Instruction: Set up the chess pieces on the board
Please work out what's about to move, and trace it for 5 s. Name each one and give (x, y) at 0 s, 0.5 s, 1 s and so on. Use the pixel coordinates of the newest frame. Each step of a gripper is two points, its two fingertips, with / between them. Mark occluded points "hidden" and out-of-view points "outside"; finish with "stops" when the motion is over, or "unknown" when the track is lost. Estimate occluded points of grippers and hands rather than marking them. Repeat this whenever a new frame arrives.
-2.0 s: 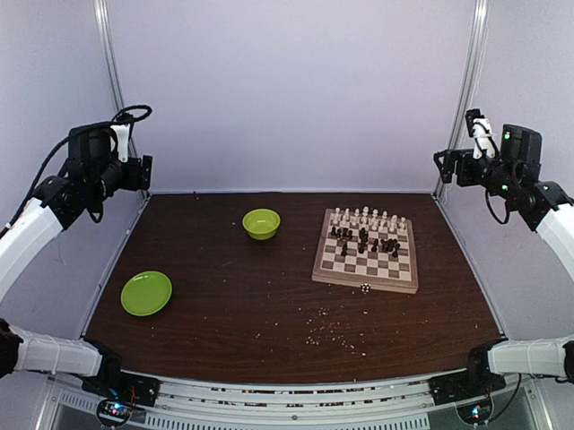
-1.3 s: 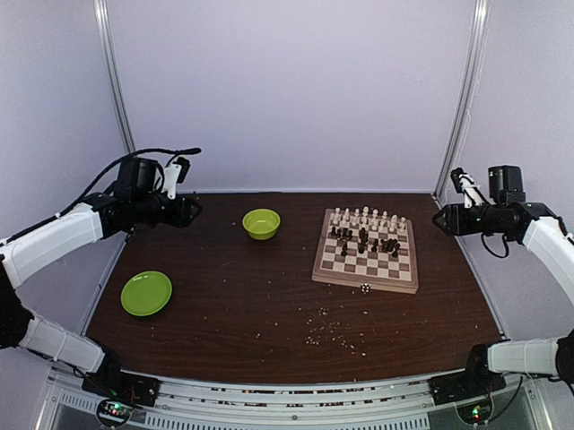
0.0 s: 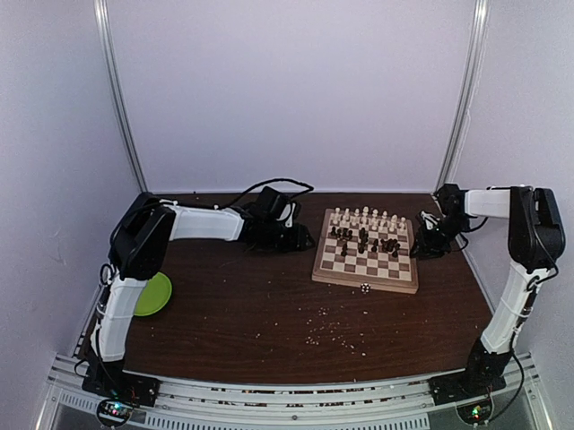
wooden chessboard: (366, 250) (366, 250) (366, 250) (364, 251) (357, 259) (354, 264) (351, 269) (349, 272) (349, 272) (351, 276) (353, 283)
black bishop: (344, 249) (344, 249) (344, 249) (343, 250) (335, 257) (331, 261) (326, 265) (324, 268) (324, 268) (325, 270) (326, 278)
black pawn: (334, 231) (334, 231) (334, 231) (332, 232) (326, 237) (324, 240) (322, 243) (320, 245) (320, 245) (322, 248) (323, 255)
black knight: (362, 234) (362, 234) (362, 234) (361, 235) (357, 241) (354, 245) (351, 250) (350, 253) (350, 253) (352, 255) (354, 263)
tall black chess piece: (361, 246) (361, 246) (361, 246) (360, 248) (353, 254) (350, 259) (346, 263) (344, 266) (344, 266) (345, 268) (347, 277)
robot's left gripper: (301, 247)/(314, 245) (310, 246)/(323, 243) (318, 251)/(328, 248) (318, 253)/(323, 252) (307, 259)/(311, 258) (297, 265)/(301, 265) (293, 272)/(298, 273) (292, 275)/(297, 276) (290, 281)/(295, 282) (291, 282)/(296, 283) (290, 291)/(295, 292)
robot's right gripper: (411, 255)/(420, 257) (409, 257)/(419, 259) (409, 258)/(417, 260) (409, 259)/(415, 261) (402, 276)/(408, 277) (378, 302)/(383, 301) (382, 296)/(387, 294) (410, 231)/(419, 231) (406, 240)/(413, 241) (406, 246)/(410, 247) (404, 252)/(408, 252)

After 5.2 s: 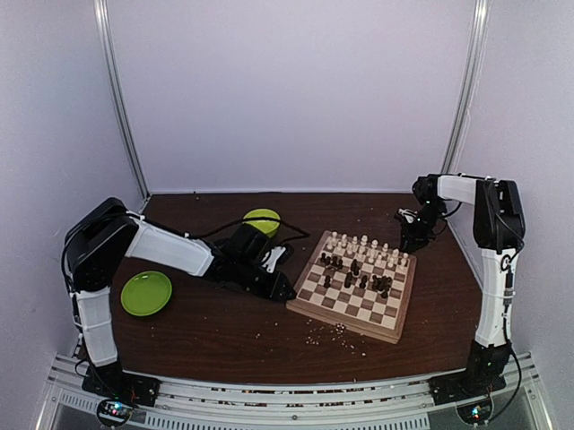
wooden chessboard: (353, 286) (353, 296) (353, 298) (353, 298) (354, 298) (352, 298) (343, 297) (329, 297) (322, 299) stops
black bishop: (326, 281) (326, 292) (326, 294) (326, 294) (327, 294) (326, 297) (316, 301) (301, 303) (294, 307) stops
black pawn: (323, 257) (322, 266) (322, 268) (322, 268) (323, 269) (319, 271) (305, 275) (288, 278) (277, 283) stops
black knight: (354, 265) (354, 275) (354, 277) (354, 277) (355, 277) (352, 278) (339, 279) (322, 279) (311, 281) stops
tall black chess piece: (348, 279) (347, 291) (347, 293) (347, 293) (348, 293) (347, 294) (337, 295) (322, 296) (313, 298) stops
robot's left gripper: (290, 296)/(295, 297) (284, 310)/(289, 311) (281, 313)/(286, 315) (274, 287)/(285, 290) (285, 291)/(289, 291) (287, 307)/(291, 308) (270, 326)/(274, 327) (262, 326)/(267, 327) (252, 328)/(257, 329) (244, 327)/(252, 332) (258, 258)/(273, 269)
robot's right gripper: (402, 254)/(406, 254) (395, 262)/(399, 262) (405, 255)/(412, 255) (437, 277)/(444, 278) (430, 291)/(430, 291) (417, 288)/(417, 288) (407, 288)/(407, 288) (390, 288)/(391, 288) (378, 290)/(379, 290) (393, 272)/(396, 272) (406, 267)/(412, 263)

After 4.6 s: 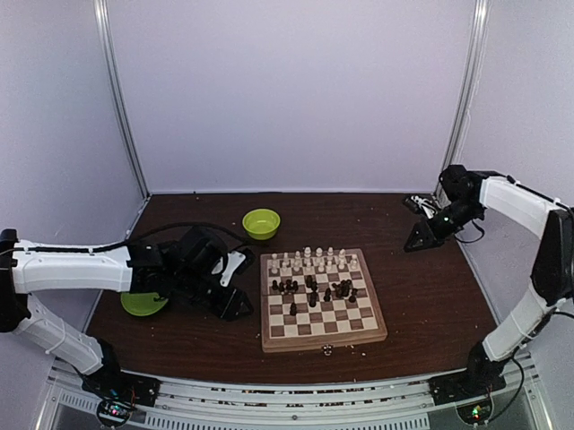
black bishop: (293, 308) (293, 308) (293, 308) (293, 308) (293, 308) (293, 308) (295, 309) (298, 314) (302, 320) (305, 325) (306, 327)
robot's left gripper: (239, 302)/(252, 310) (258, 252)/(270, 261) (269, 271)/(278, 278) (286, 293)/(294, 303) (291, 301)/(298, 310) (292, 303)/(297, 309) (293, 306)/(296, 310) (304, 322)/(305, 325) (301, 323)/(303, 327) (305, 322)/(307, 327) (305, 320)/(309, 328)
robot's right gripper: (405, 250)/(410, 249) (405, 262)/(413, 256) (414, 250)/(424, 242) (412, 253)/(421, 244) stops

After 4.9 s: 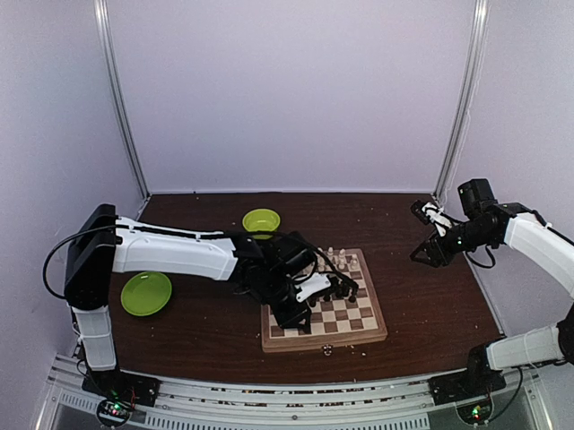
black pawn: hidden hidden hidden hidden hidden hidden (274, 285) (274, 285) (274, 285) (275, 290) (277, 300)
robot's left gripper: (304, 320)/(307, 327) (308, 324)/(311, 329) (307, 323)/(309, 327) (303, 322)/(305, 327) (299, 303)/(307, 318) (267, 249)/(278, 259) (265, 269)/(275, 276) (269, 273)/(277, 279) (272, 275)/(278, 280) (272, 278)/(278, 282) (270, 283)/(272, 284)
robot's right gripper: (411, 257)/(420, 248) (411, 257)/(420, 248) (411, 258)/(420, 249) (411, 259)/(419, 250) (411, 259)/(419, 251) (410, 261)/(419, 253) (410, 263)/(419, 254) (410, 265)/(418, 257) (409, 267)/(417, 259) stops

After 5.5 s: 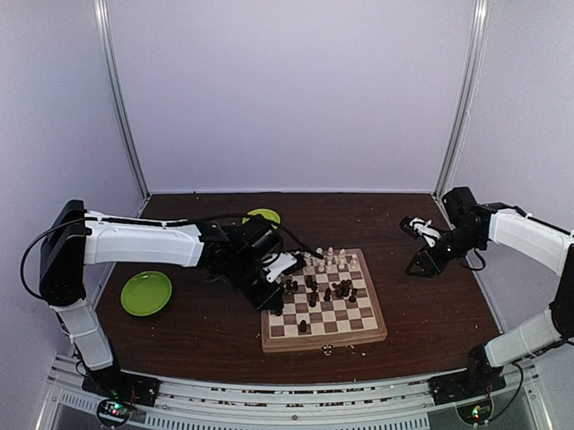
robot's left gripper: (278, 305)/(280, 306) (278, 311)/(279, 312) (277, 313)/(281, 317) (274, 305)/(280, 313) (287, 245)/(296, 253) (300, 267)/(309, 276) (308, 273)/(315, 280) (308, 272)/(315, 279) (307, 272)/(313, 279) (306, 278)/(310, 283) (307, 273)/(309, 274)

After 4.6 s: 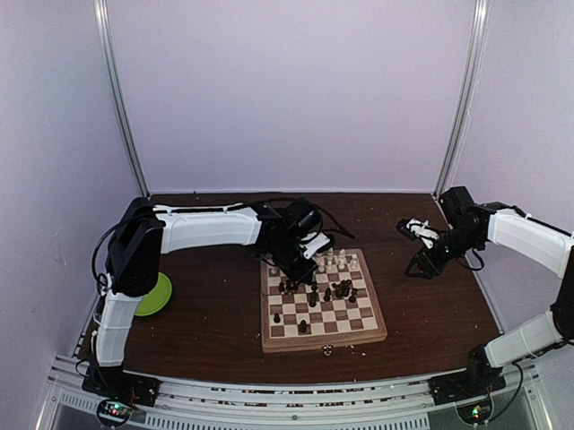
black knight: (309, 279) (309, 267) (293, 280) (290, 320) (291, 325) stops
robot's left gripper: (306, 279)/(309, 282) (306, 266)/(308, 268) (291, 275)/(293, 278) (288, 317)/(289, 320) (292, 324)/(293, 326) (288, 326)/(289, 329) (285, 323)/(289, 334) (294, 283)/(301, 297) (305, 277)/(315, 289) (309, 286)/(318, 298) (311, 294)/(313, 297)

